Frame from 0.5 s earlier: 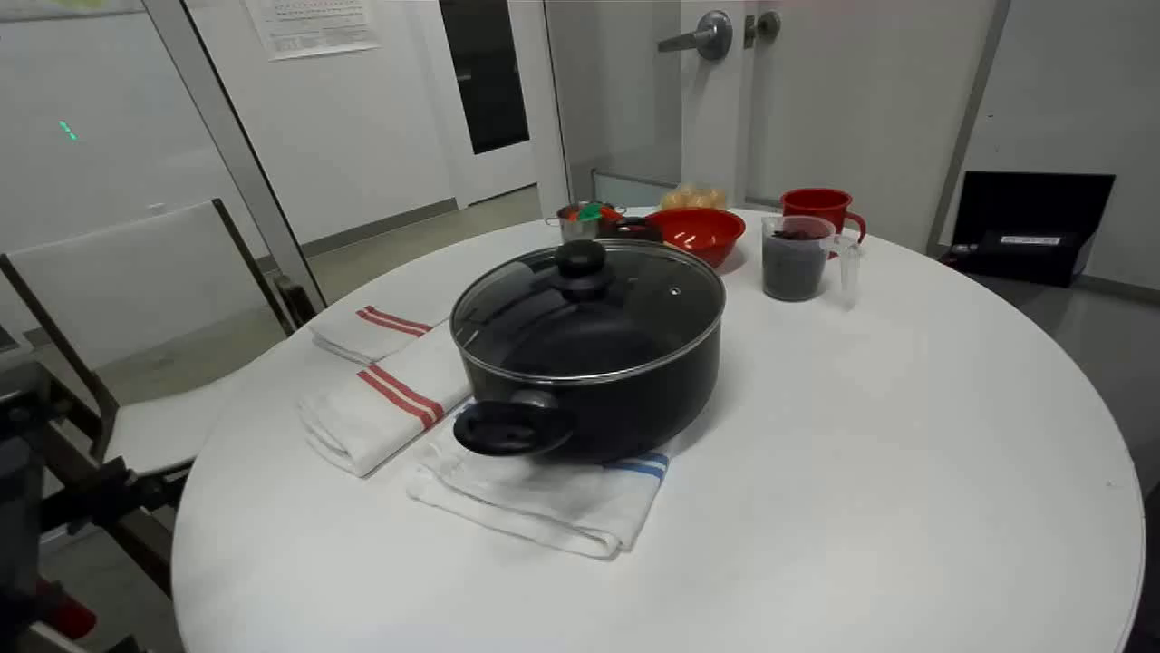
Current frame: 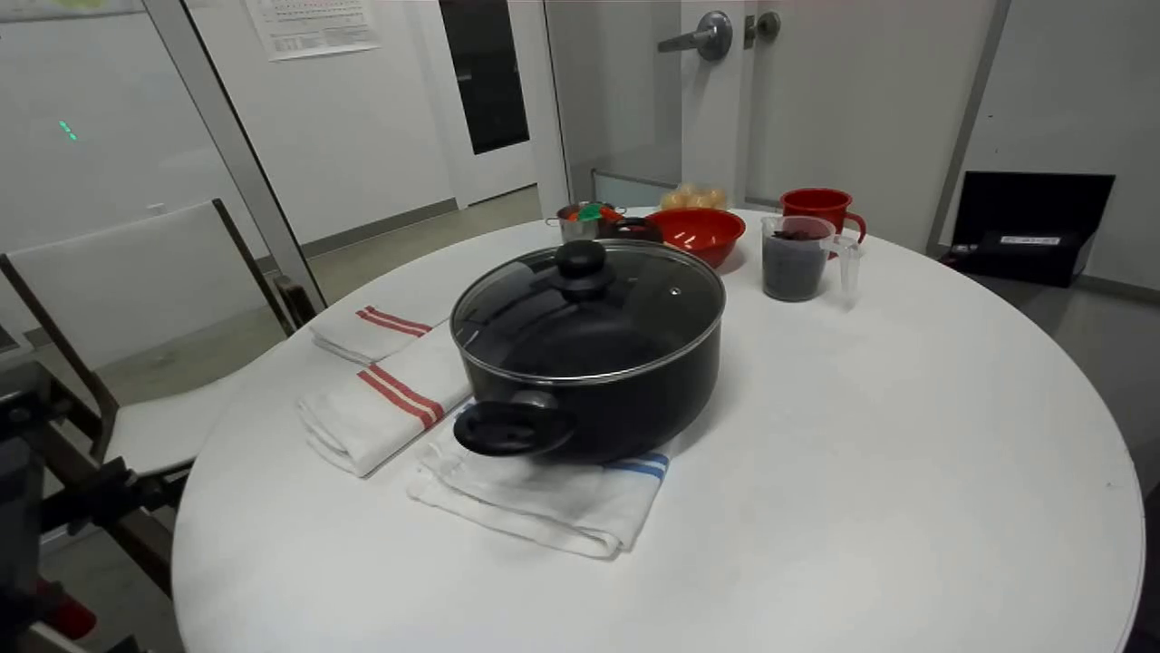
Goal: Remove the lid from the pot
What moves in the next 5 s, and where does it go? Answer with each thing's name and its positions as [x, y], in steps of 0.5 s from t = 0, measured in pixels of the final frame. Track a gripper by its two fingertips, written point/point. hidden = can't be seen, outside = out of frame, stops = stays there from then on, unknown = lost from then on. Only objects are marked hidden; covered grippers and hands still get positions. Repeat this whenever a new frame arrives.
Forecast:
glass lid with black knob: [587, 308] [587, 308] [587, 308] [587, 308] [587, 308] [587, 308] [587, 308] [587, 308] [585, 301] [570, 274] [522, 230]
gripper: outside outside outside [458, 132]/[414, 120] [560, 215]/[505, 192] [591, 268]/[536, 240] [605, 270]/[550, 242] [589, 277]/[560, 261] [588, 276]/[559, 260] [577, 239]/[547, 226] [530, 188]/[500, 179]

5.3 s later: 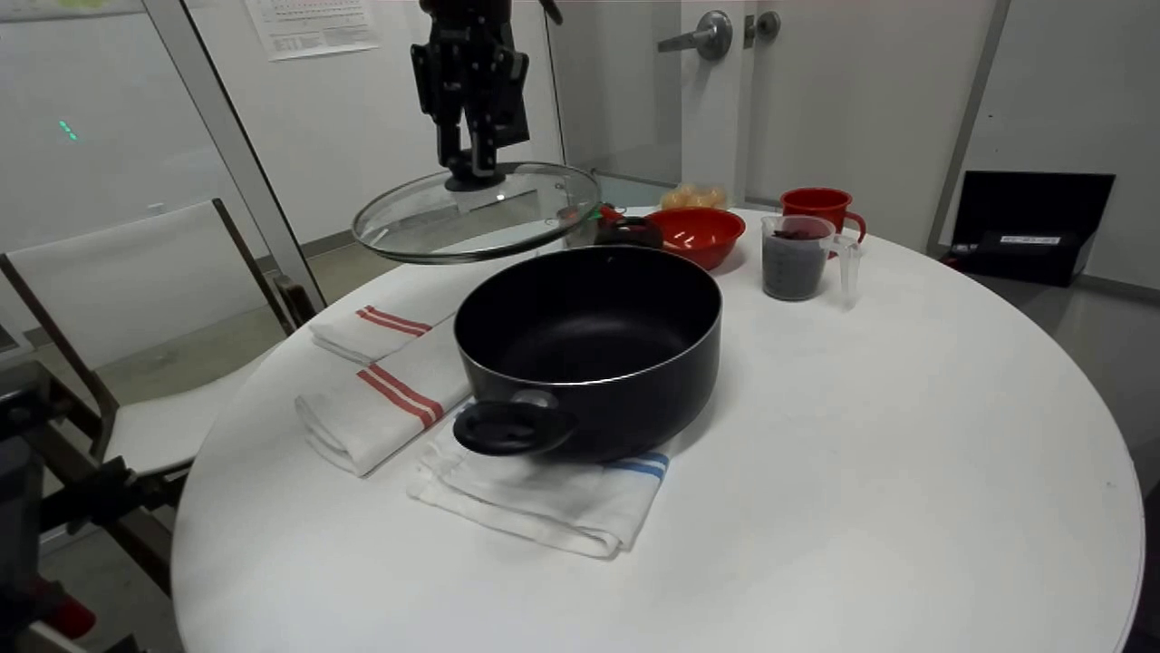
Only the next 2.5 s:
glass lid with black knob: [477, 210] [462, 238] [448, 265] [453, 276] [458, 287] [462, 296]
gripper: [481, 176]/[452, 169] [434, 189]/[404, 185] [458, 238]/[429, 234] [471, 264]/[444, 258] [473, 264]/[445, 258] [465, 275]/[437, 269]

